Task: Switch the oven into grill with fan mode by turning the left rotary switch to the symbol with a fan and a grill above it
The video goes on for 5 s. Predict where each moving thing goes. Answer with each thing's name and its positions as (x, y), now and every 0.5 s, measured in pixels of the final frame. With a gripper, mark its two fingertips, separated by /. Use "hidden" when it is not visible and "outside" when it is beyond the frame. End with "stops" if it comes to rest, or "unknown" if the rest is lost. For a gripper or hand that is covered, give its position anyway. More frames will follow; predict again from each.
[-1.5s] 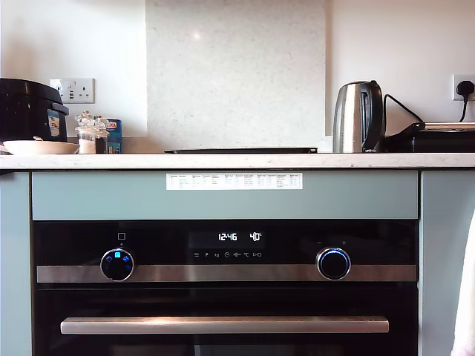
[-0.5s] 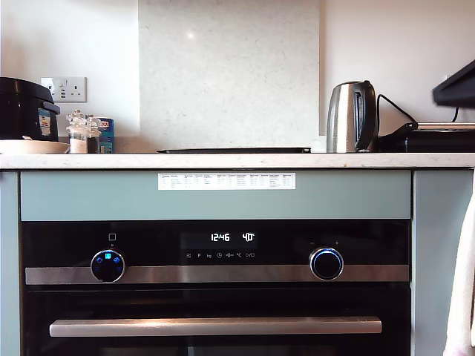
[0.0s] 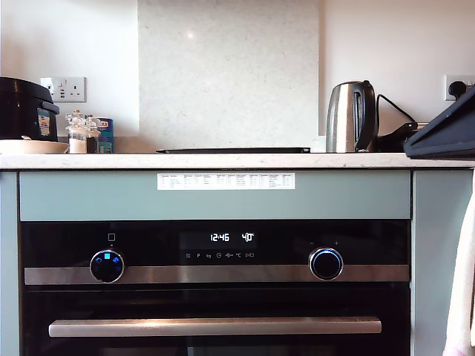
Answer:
left gripper: outside outside outside (59, 205)/(58, 213) (89, 205)/(88, 213) (113, 235)/(96, 251) (125, 242)/(90, 277) (114, 242)/(84, 288) (122, 234)/(96, 278) (134, 238)/(102, 274) (130, 243)/(99, 279)
right gripper: (404, 145)/(407, 155) (401, 142)/(404, 153) (399, 140)/(402, 150) (400, 141)/(402, 152) (404, 148)/(407, 159) (409, 159)/(413, 171) (412, 163)/(415, 174) (416, 168)/(419, 179) (416, 170)/(420, 181) (419, 176)/(423, 187) (420, 176)/(424, 187)

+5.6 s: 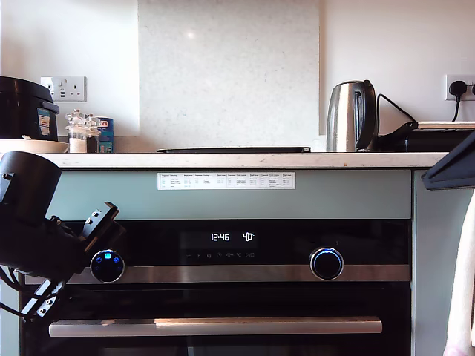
round black oven mode knob with lit symbols: (108, 266) (110, 266) (114, 265) (119, 265) (119, 265) (122, 264) (126, 264) (129, 263) (131, 263) (139, 263) (141, 263)
left gripper: (126, 249)/(96, 286) (128, 249)/(100, 285) (130, 248)/(102, 284) (131, 245)/(102, 283) (132, 246)/(105, 283) (135, 246)/(111, 281) (139, 246)/(118, 279) (136, 245)/(119, 278) (138, 245)/(121, 277) (146, 243)/(129, 275) (148, 244)/(133, 277)

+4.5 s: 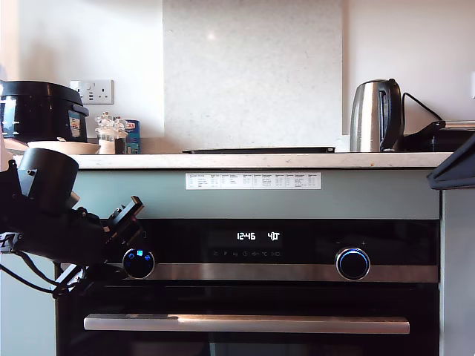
left gripper: (146, 243)/(129, 275) (148, 244)/(133, 277) (149, 244)/(136, 278) (151, 246)/(139, 278) (153, 248)/(143, 278) (145, 248)/(137, 276) (136, 249)/(130, 271) (136, 249)/(131, 266) (144, 248)/(140, 261) (134, 255)/(130, 265) (123, 262)/(118, 271)

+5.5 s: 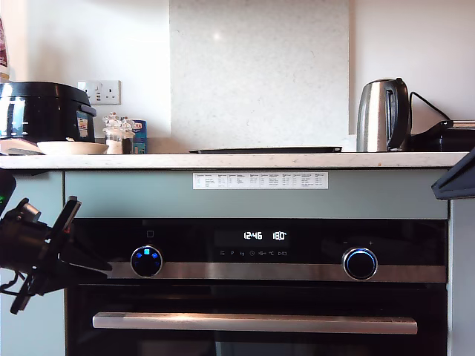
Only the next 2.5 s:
left gripper: (112, 268)/(107, 277) (111, 205)/(108, 211) (137, 128)/(134, 133) (80, 108)/(77, 115) (47, 124)/(44, 131) outside
right gripper: (432, 187)/(436, 198) (450, 185)/(454, 194) outside outside outside outside

